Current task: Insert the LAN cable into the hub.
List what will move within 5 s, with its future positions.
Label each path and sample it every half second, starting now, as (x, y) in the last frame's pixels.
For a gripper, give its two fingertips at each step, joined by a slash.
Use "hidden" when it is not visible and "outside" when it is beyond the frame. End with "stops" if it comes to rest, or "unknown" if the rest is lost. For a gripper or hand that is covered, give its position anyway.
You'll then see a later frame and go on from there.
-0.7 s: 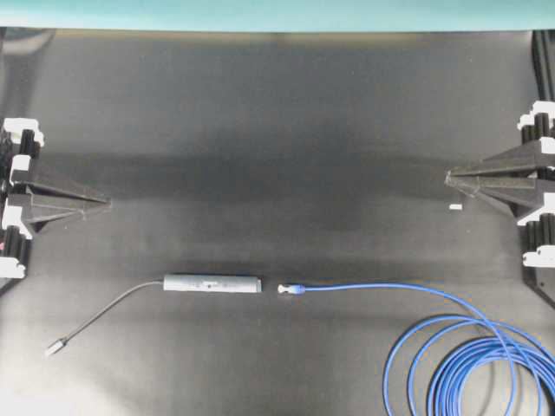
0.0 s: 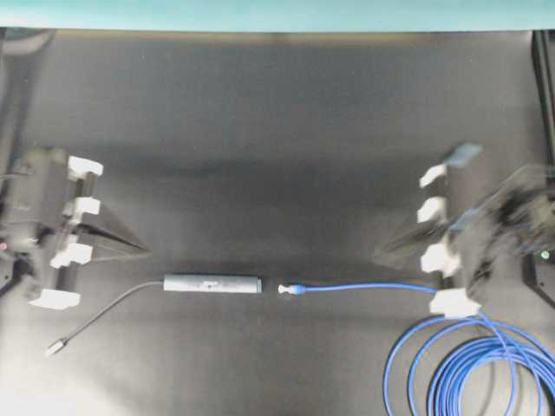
silver USB hub: (212, 283) (212, 283) (212, 283) (212, 283) (212, 283) (213, 283) (214, 283) (210, 281) (200, 278) stops
robot's left gripper: (160, 244)/(159, 249) (179, 258)/(178, 264) (199, 243)/(191, 297) (213, 256)/(206, 305) (214, 263)/(208, 307) (219, 273)/(215, 299) (232, 270)/(230, 290) (224, 267)/(222, 287) (219, 264)/(217, 285) stops
robot's right gripper: (376, 247)/(376, 239) (340, 270)/(340, 262) (336, 300)/(332, 244) (332, 302)/(328, 243) (329, 304)/(325, 244) (330, 309)/(326, 249) (324, 316)/(320, 258) (295, 306)/(294, 254) (292, 303)/(293, 252) (287, 306)/(286, 261) (292, 310)/(291, 270)

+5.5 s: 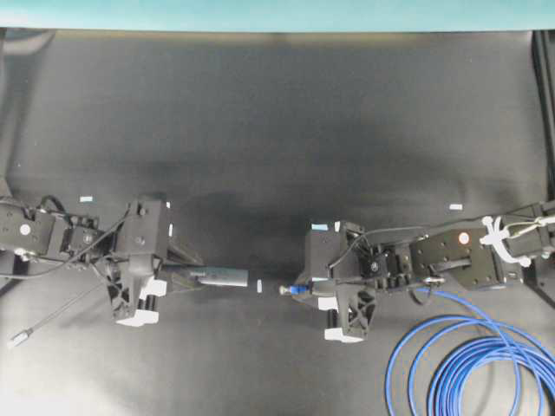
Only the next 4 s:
silver USB hub: (199, 276) (204, 272) (209, 266) (211, 266) (215, 267) (219, 268) (226, 269) stops
blue LAN cable plug: (293, 289) (276, 280) (272, 271) (275, 269) (276, 270) (277, 272) (280, 275) (279, 276) (276, 276)
robot's left gripper: (216, 262)/(214, 283) (222, 256)/(219, 278) (226, 252)/(223, 274) (226, 253)/(224, 274) (231, 253)/(228, 275) (236, 254)/(234, 275) (249, 255)/(247, 276) stops
robot's right gripper: (292, 297)/(292, 284) (270, 286)/(270, 271) (270, 278)/(270, 263) (273, 276)/(273, 262) (274, 278)/(274, 264) (274, 280)/(275, 266) (276, 283)/(276, 268) (273, 283)/(273, 269) (265, 281)/(265, 267)

